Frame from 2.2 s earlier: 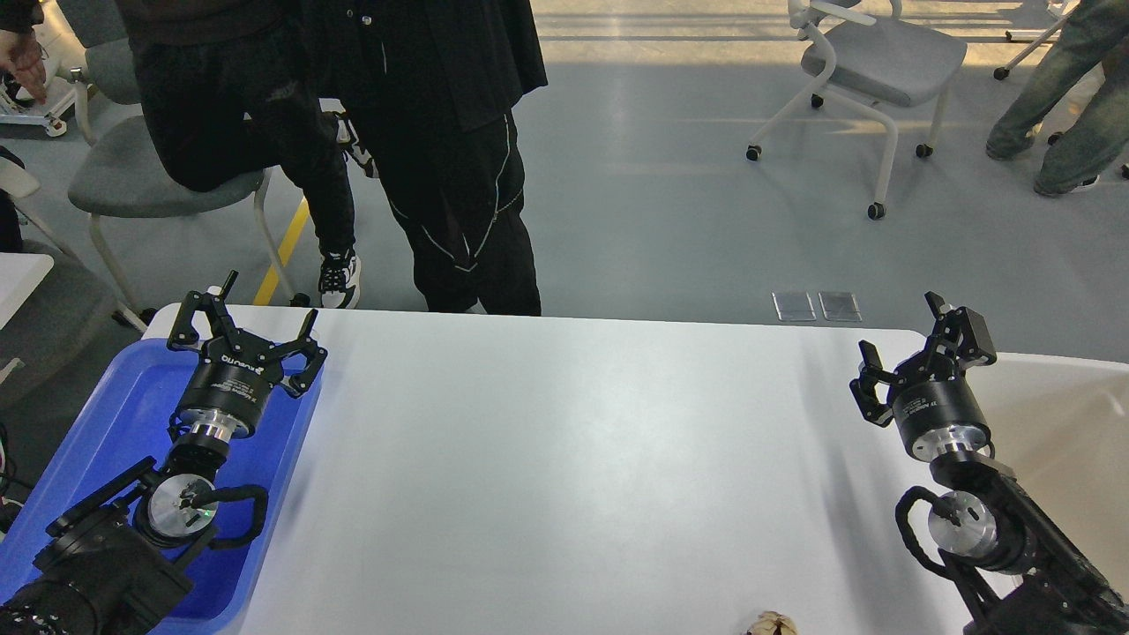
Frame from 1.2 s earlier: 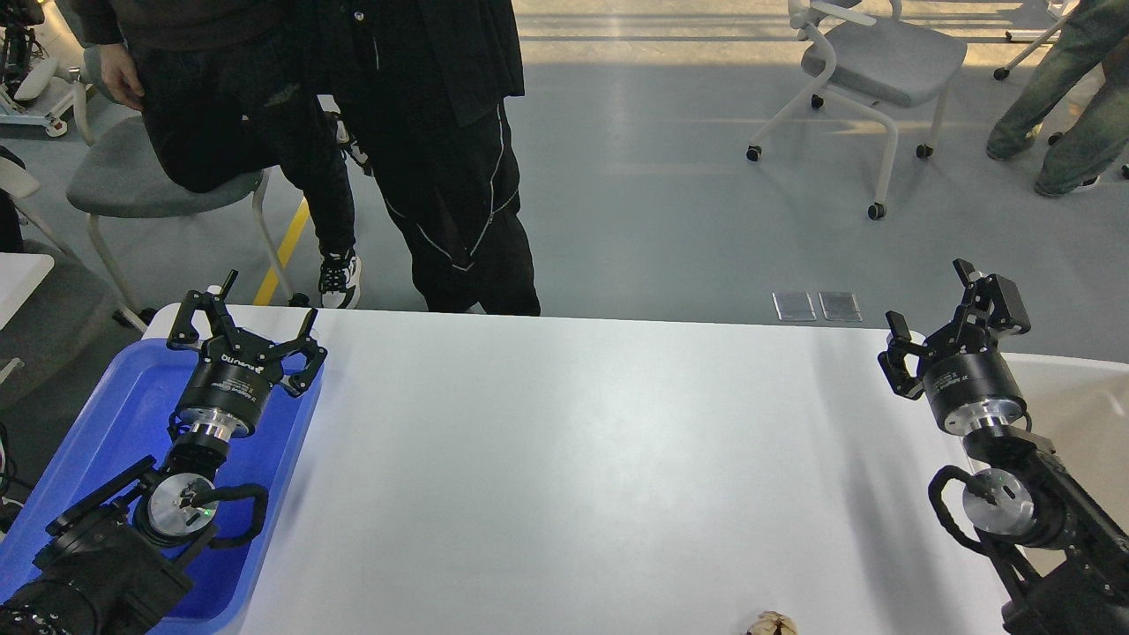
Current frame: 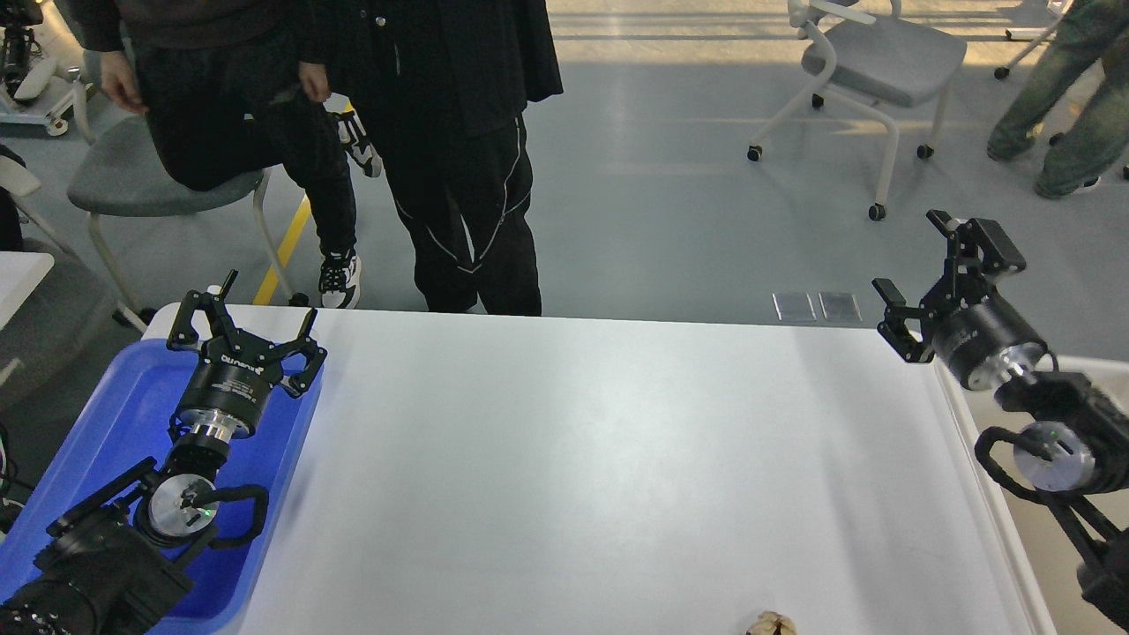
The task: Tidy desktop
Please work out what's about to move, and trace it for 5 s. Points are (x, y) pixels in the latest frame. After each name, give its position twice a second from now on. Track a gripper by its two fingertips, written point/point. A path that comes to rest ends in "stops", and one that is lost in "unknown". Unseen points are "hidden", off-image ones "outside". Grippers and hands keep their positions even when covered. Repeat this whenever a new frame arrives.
crumpled brown paper ball: (773, 630) (773, 630) (773, 630) (773, 630) (773, 630) (773, 630) (773, 630) (773, 631) (773, 618) (806, 528) (852, 391)
robot's right gripper: (948, 206)/(896, 267) (876, 197)/(869, 262) (794, 304)/(834, 331) (752, 456)/(803, 442) (745, 595)/(786, 546) outside/(774, 584) outside/(764, 595) (744, 628)/(744, 628) (749, 616)/(749, 616) (793, 508)/(793, 508) (838, 350)/(838, 350)

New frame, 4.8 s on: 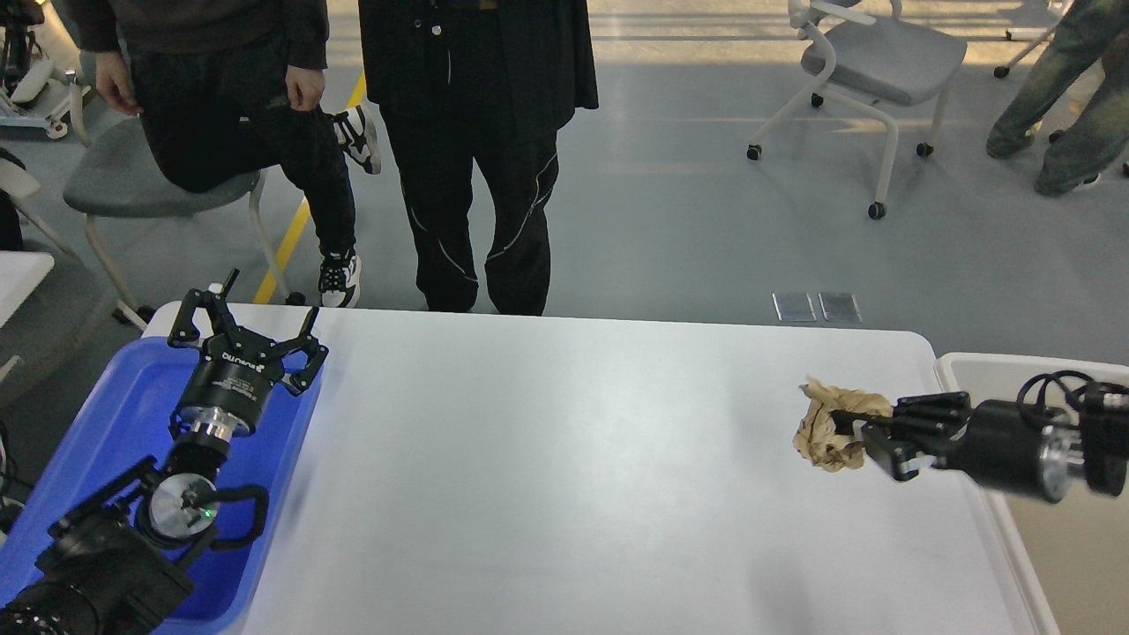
crumpled brown paper ball: (840, 427) (873, 333) (954, 299) (1076, 288) (1123, 341) (1124, 407) (1124, 473) (1116, 492) (1108, 490) hidden hidden
robot's right gripper: (823, 404)/(823, 404) (854, 309)/(854, 309) (942, 273)/(942, 273) (1090, 266)/(1090, 266) outside outside outside outside outside outside outside

